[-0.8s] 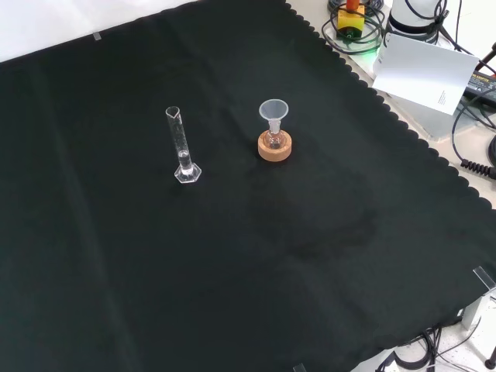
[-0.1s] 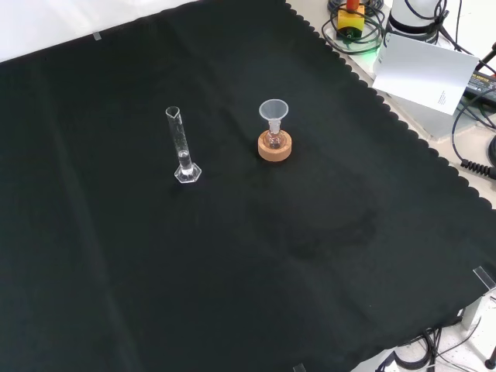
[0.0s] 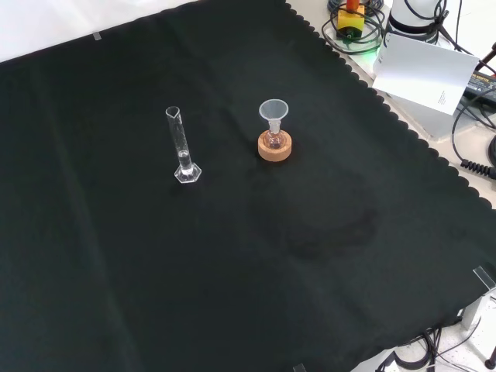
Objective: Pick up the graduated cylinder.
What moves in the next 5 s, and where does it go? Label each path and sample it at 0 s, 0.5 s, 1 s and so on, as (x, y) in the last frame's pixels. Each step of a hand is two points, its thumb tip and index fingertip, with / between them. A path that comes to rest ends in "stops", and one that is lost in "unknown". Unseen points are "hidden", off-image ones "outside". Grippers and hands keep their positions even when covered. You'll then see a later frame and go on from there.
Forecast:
white and black robot hand: outside outside outside (212, 36)/(159, 25) (208, 58)/(158, 49) (208, 73)/(153, 63) (212, 90)/(156, 83) (215, 108)/(159, 103) (208, 117)/(152, 112) (208, 128)/(152, 126) (207, 134)/(154, 132)

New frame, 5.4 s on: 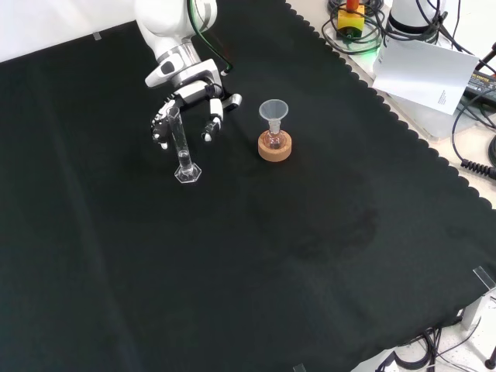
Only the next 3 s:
white and black robot hand: (207, 139)/(157, 137) (202, 143)/(153, 141) (198, 146)/(155, 143) (194, 148)/(156, 145) (192, 147)/(157, 144) stops

